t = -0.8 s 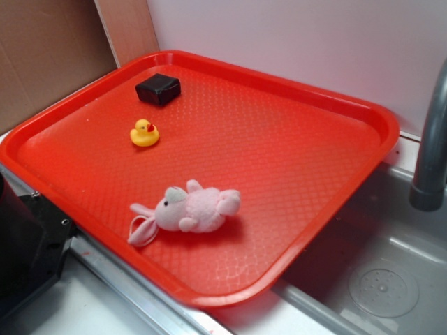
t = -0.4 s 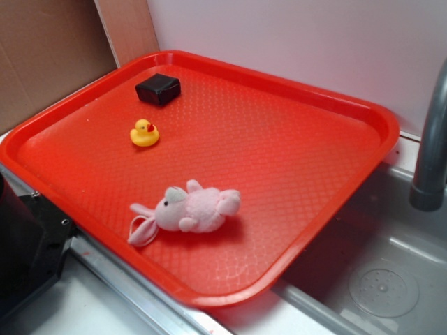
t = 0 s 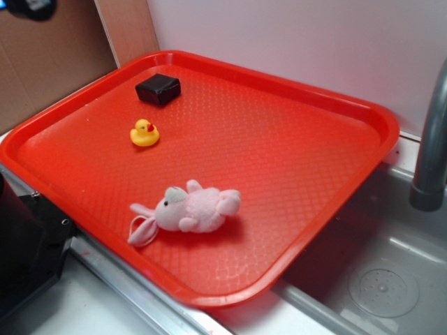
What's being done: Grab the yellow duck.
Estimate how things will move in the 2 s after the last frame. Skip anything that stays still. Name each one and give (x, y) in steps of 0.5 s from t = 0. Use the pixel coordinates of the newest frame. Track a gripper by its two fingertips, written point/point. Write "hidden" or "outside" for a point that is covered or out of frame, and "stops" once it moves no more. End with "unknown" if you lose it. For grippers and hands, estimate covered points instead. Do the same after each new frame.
robot's right gripper: (10, 7)/(46, 15) (67, 58)/(107, 63) (107, 100)/(146, 109) (124, 132)/(161, 143) (138, 142)/(166, 153)

